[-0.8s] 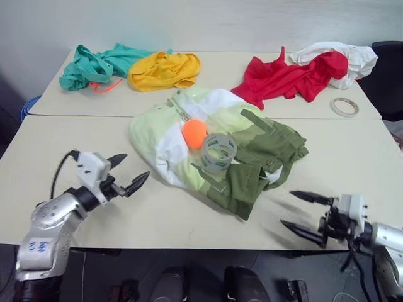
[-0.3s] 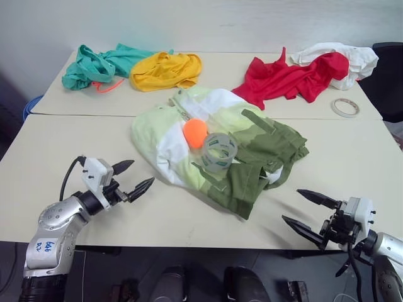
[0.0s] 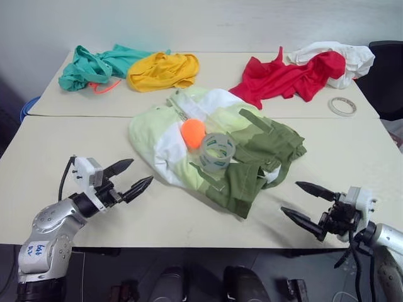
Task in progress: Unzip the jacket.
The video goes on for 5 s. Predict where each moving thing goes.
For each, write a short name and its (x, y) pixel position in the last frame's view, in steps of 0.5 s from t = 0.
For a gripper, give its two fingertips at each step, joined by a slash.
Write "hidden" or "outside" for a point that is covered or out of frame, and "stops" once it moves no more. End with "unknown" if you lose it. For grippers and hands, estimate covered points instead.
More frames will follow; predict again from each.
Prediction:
green and white jacket: (217, 148) (211, 147) (212, 149) (211, 150) (210, 150) (216, 149) (224, 150) (225, 162) (232, 181) (232, 184) (229, 184)
clear packing tape roll: (219, 152) (214, 152) (226, 137) (303, 140) (352, 146) (359, 149) (365, 153) (358, 150) (364, 154) (364, 154) (361, 150)
orange zipper pull tag: (194, 133) (190, 132) (191, 133) (187, 133) (185, 133) (192, 133) (199, 133) (208, 164) (222, 184) (222, 184) (211, 181)
left gripper: (133, 160)/(154, 176) (138, 177)/(152, 200) (141, 176)/(155, 200) (156, 169)/(169, 196) (148, 153)/(162, 179) (143, 139)/(154, 165) (159, 137)/(162, 160) (165, 194)/(169, 203) (172, 225)/(176, 235) (145, 165)/(153, 188) (167, 156)/(171, 181)
right gripper: (295, 182)/(281, 208) (201, 142)/(195, 167) (228, 136)/(224, 147) (304, 144)/(301, 149) (350, 126)/(336, 141) (274, 152)/(264, 180) (224, 191)/(217, 208) (275, 204)/(272, 213) (295, 219)/(298, 232) (272, 172)/(268, 198) (232, 169)/(226, 187)

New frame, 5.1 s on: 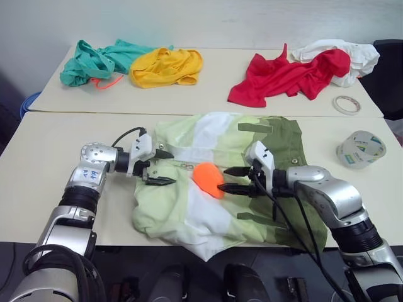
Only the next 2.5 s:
clear packing tape roll: (361, 149) (363, 151) (363, 151) (363, 150) (364, 143) (365, 139)
orange zipper pull tag: (208, 180) (210, 174) (206, 176) (226, 176) (330, 160) (387, 150)
right gripper: (223, 171)/(217, 186) (254, 167)/(253, 170) (223, 168)/(218, 177) (231, 170)/(227, 177) (335, 158)/(335, 164) (392, 151)/(394, 155)

